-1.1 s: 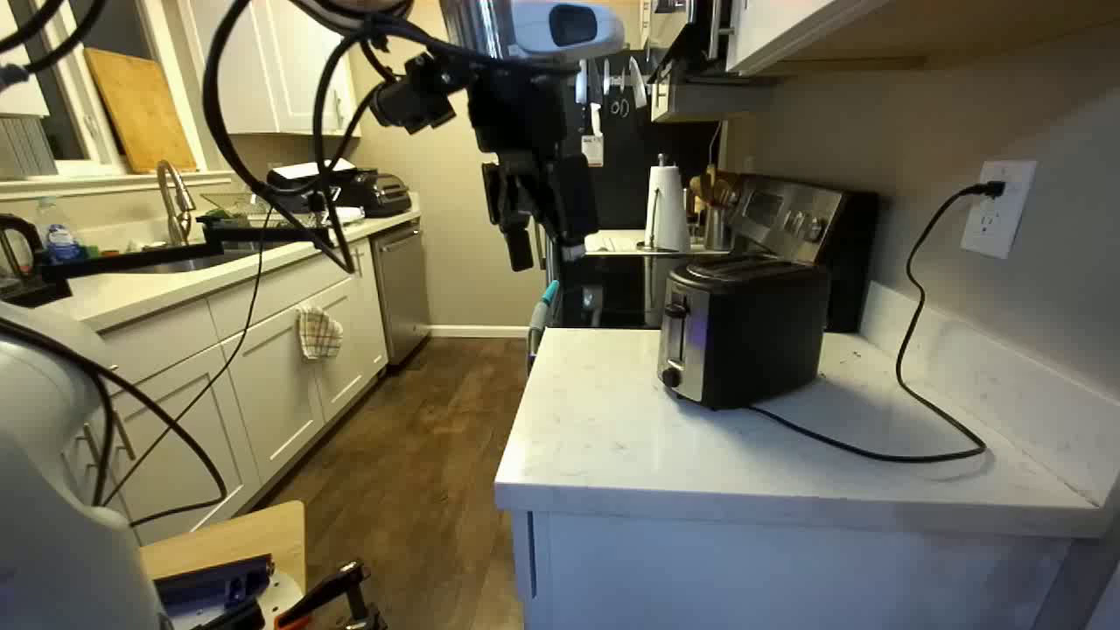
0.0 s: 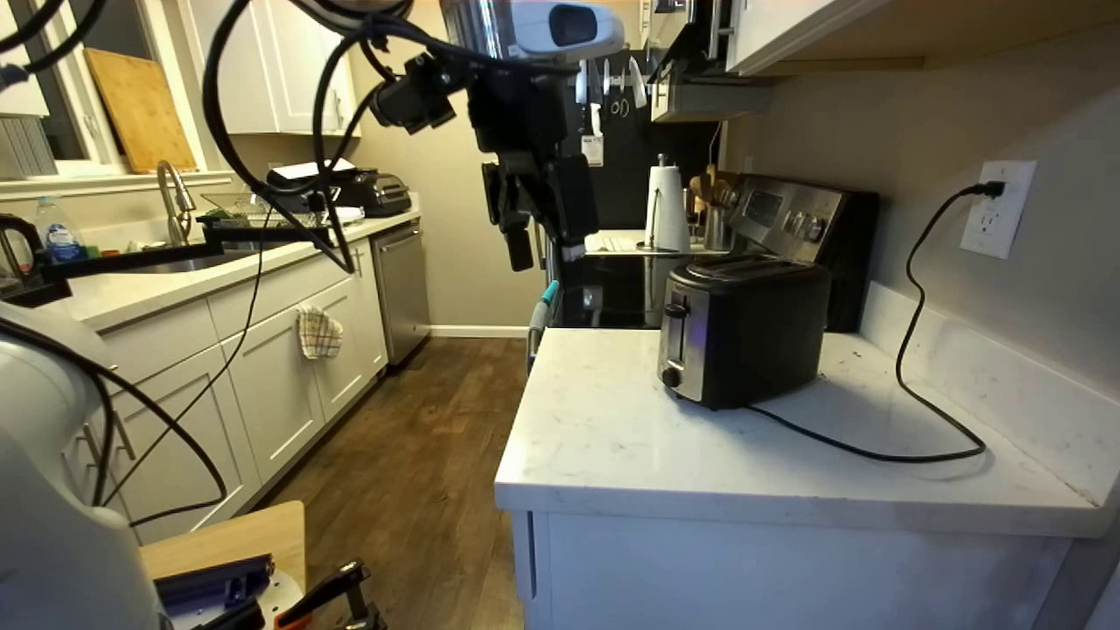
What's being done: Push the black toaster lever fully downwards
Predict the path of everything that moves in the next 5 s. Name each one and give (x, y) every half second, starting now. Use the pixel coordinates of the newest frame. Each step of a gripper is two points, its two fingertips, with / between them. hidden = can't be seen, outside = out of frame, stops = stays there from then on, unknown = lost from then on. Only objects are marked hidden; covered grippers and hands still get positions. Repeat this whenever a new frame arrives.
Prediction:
gripper: (571, 286)/(527, 270) (585, 278)/(540, 263) (632, 269)/(588, 258) (673, 282)/(637, 272) (678, 286)/(663, 281) (675, 286)/(675, 286) (681, 289)/(681, 289) (673, 301)/(673, 301) (665, 296)/(665, 296) (668, 303)/(668, 303) (677, 318)/(676, 318)

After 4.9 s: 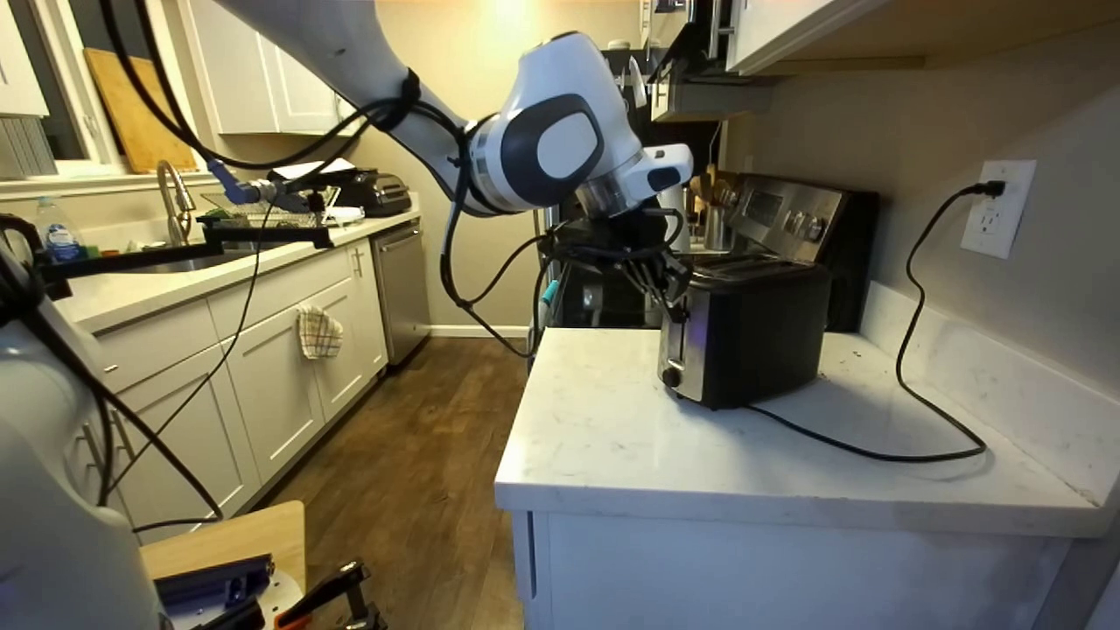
black toaster lever: (675, 315) (675, 320) (675, 313) (675, 311) (675, 311) (675, 317) (674, 329) (674, 346) (674, 356) stops
gripper: (676, 317)/(675, 316) (682, 327)/(681, 327) (684, 323)/(684, 323) (685, 309)/(685, 309) (679, 306)/(679, 305) (678, 312)/(678, 312) (677, 324)/(677, 324) (676, 343)/(676, 342) (676, 352)/(676, 352) stops

